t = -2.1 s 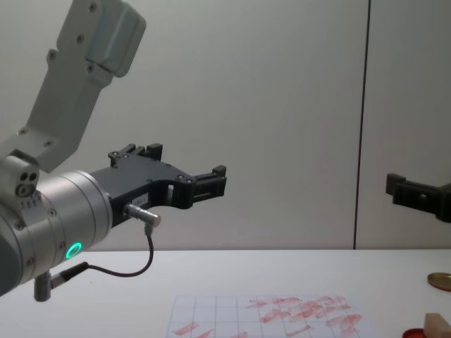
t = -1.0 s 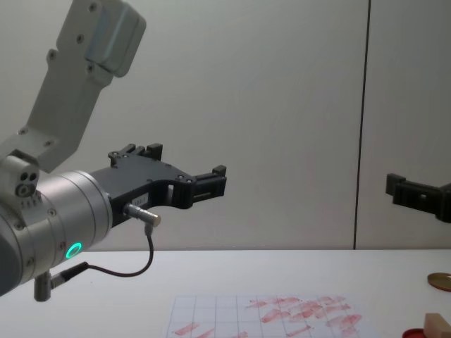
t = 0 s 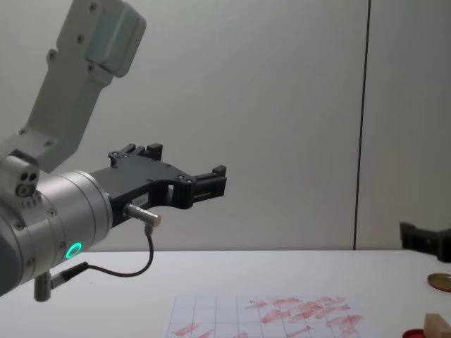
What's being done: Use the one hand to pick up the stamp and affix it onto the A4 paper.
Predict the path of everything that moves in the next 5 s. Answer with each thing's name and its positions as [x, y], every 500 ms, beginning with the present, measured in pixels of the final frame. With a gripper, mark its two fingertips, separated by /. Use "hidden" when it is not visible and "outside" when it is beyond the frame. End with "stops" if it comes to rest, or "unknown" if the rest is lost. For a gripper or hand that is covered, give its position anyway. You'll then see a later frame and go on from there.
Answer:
wooden stamp: [438, 332] [438, 332] [438, 332] [438, 332] [438, 332] [438, 332] [438, 332] [442, 334] [444, 336] [442, 317] [431, 248]
robot's right gripper: [403, 233]/outside [415, 265]/outside [416, 292]/outside [413, 307]/outside [407, 320]/outside [418, 327]/[448, 328] [430, 330]/[444, 330] [435, 336]/[449, 336] outside [434, 317]/[448, 317] [422, 234]/[436, 233]

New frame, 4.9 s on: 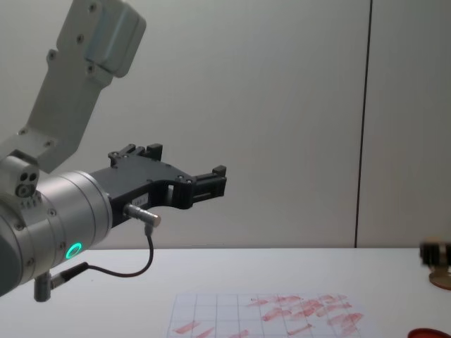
wooden stamp: [436, 254] [406, 238] [368, 287] [344, 330] [337, 337] [337, 337] [338, 337] [341, 286] [345, 221] [379, 249] [413, 276]
robot's right gripper: [425, 249]/[439, 249] [396, 225]/[410, 225] [357, 286]/[370, 284] [333, 337]/[346, 335] outside outside outside [316, 275]/[329, 274] [334, 219]/[347, 218] [390, 233]/[404, 232] [422, 270]/[437, 269]

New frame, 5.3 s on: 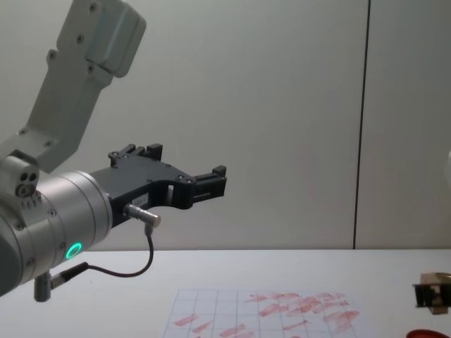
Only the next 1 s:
wooden stamp: [434, 293] [435, 316] [435, 330]
robot's right gripper: [423, 293]/[438, 292] [424, 316]/[438, 315] [417, 328]/[443, 326]

